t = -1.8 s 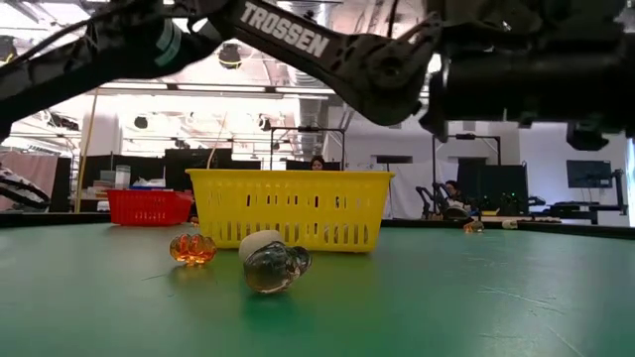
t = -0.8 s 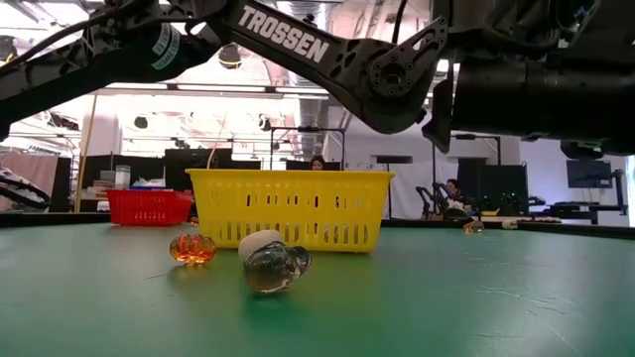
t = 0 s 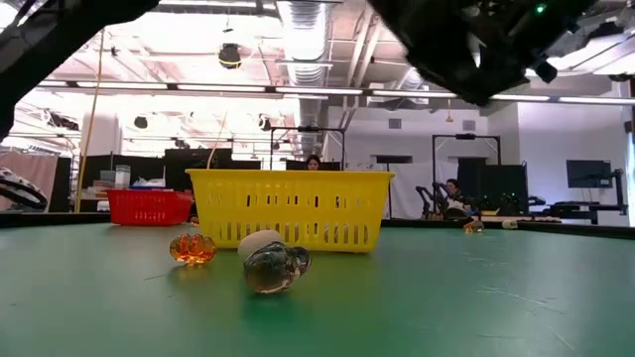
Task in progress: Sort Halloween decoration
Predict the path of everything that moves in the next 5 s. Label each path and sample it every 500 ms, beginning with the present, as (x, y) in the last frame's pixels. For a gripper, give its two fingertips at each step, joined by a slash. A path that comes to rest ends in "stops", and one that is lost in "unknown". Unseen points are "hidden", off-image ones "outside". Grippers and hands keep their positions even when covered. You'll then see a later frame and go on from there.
small orange pumpkin: (469, 228) (469, 228) (469, 228) (469, 228) (469, 228) (469, 228) (469, 228) (463, 229) (457, 229) (447, 230) (424, 228)
robot's left gripper: (488, 98)/(491, 94) (318, 45)/(316, 42) (253, 11)/(253, 11) (218, 19)/(218, 19) (207, 6)/(207, 6) (207, 6)/(207, 6) (210, 15)/(210, 15) (211, 20)/(211, 20) stops
robot's right gripper: (463, 98)/(467, 100) (488, 131)/(490, 135) (619, 177)/(620, 177) outside outside (463, 161)/(464, 161) (460, 210)/(476, 209) (459, 225)/(477, 223) (461, 225)/(472, 225) (443, 226)/(450, 227) (415, 231)/(423, 231)

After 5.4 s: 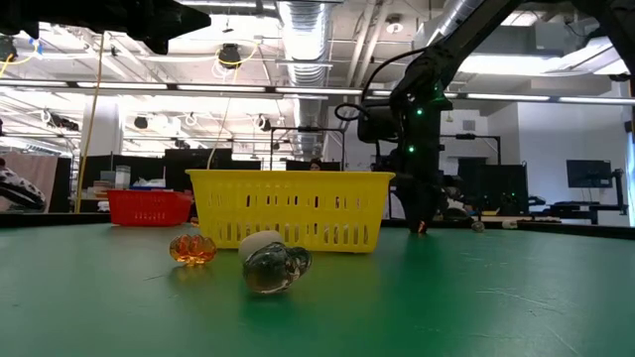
small orange pumpkin: (420, 228) (397, 211) hidden hidden hidden hidden hidden hidden hidden hidden hidden
robot's left gripper: (211, 21)/(211, 21) (211, 21)/(211, 21) (212, 22)/(212, 22) (192, 18)/(192, 18) (179, 18)/(179, 18) (179, 17)/(179, 17) (179, 17)/(179, 17) (179, 20)/(179, 20) (179, 21)/(179, 21) (179, 25)/(179, 25) (182, 26)/(182, 26)
robot's right gripper: (409, 234)/(418, 233) (394, 216)/(399, 217) (259, 142)/(264, 147) (175, 160)/(181, 165) (170, 160)/(176, 164) (169, 160)/(175, 164) (166, 158)/(178, 166) (225, 149)/(236, 158) (361, 127)/(365, 139) (458, 174)/(471, 172) (475, 198)/(493, 196)

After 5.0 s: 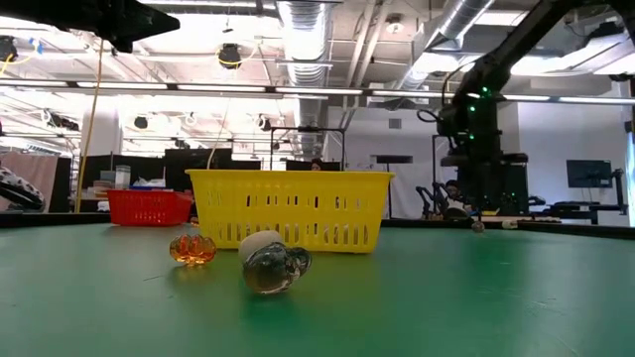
clear skull: (477, 226) (477, 226) (474, 226) (463, 225) (457, 224) (457, 224) (457, 224) (442, 213) (430, 217) (418, 226) (413, 230)
robot's right gripper: (475, 198)/(493, 196) (462, 197)/(476, 196) (467, 213)/(482, 212) (471, 227)/(486, 224) (452, 218)/(467, 218) (444, 217)/(460, 218) (445, 233)/(460, 232) (437, 216)/(446, 217) (443, 159)/(451, 164) (394, 192)/(408, 194) (388, 236)/(412, 232)

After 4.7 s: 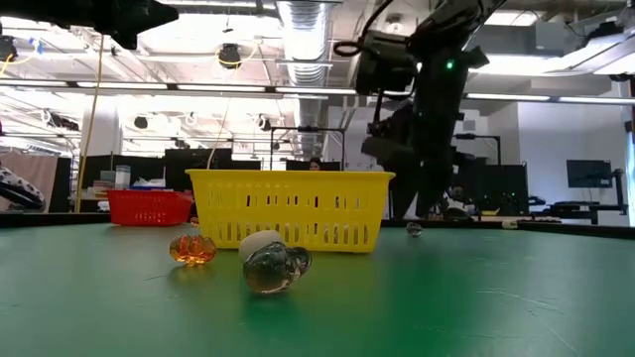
robot's left gripper: (180, 17)/(180, 17) (180, 20)/(180, 20) (180, 19)/(180, 19) (180, 16)/(180, 16) (180, 16)/(180, 16) (180, 13)/(180, 13) (180, 12)/(180, 12) (179, 4)/(179, 4) outside outside outside
robot's right gripper: (396, 216)/(418, 215) (390, 237)/(415, 231) (398, 243)/(427, 246) (402, 264)/(420, 260) (423, 188)/(432, 194) outside outside outside outside/(520, 12) (435, 84)/(429, 98) (417, 120)/(416, 129)

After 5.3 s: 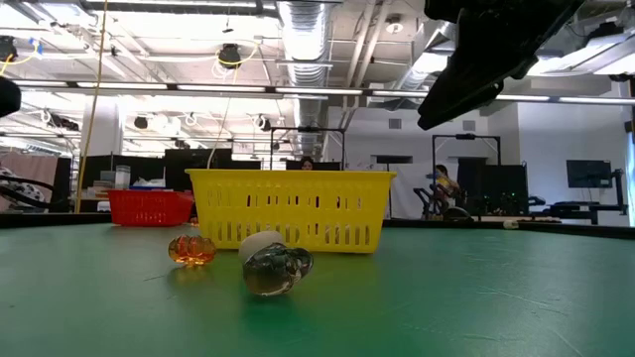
smoky translucent skull: hidden hidden hidden hidden hidden hidden hidden hidden hidden (288, 100) (312, 161)
robot's left gripper: outside outside outside outside outside outside outside outside (61, 103)/(26, 102) (277, 90)/(268, 87) (314, 151)/(308, 152)

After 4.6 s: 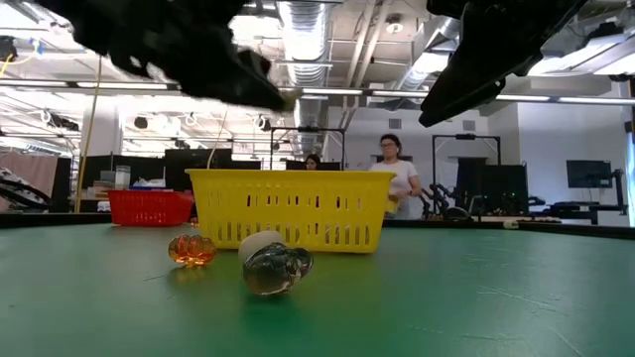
smoky translucent skull: (288, 100) (312, 161) hidden hidden hidden hidden hidden hidden hidden hidden hidden
robot's left gripper: (293, 100)/(285, 97) (315, 150)/(308, 151) (205, 22)/outside outside outside outside outside outside outside (75, 36)/(44, 28) outside
robot's right gripper: (426, 111)/(423, 124) (425, 108)/(422, 122) (427, 105)/(425, 121) (416, 98)/(415, 115) (413, 101)/(412, 116) (407, 105)/(407, 119) (402, 108)/(404, 121) (402, 108)/(404, 121) (402, 108)/(404, 121) (402, 108)/(403, 120) (469, 28)/(459, 59)

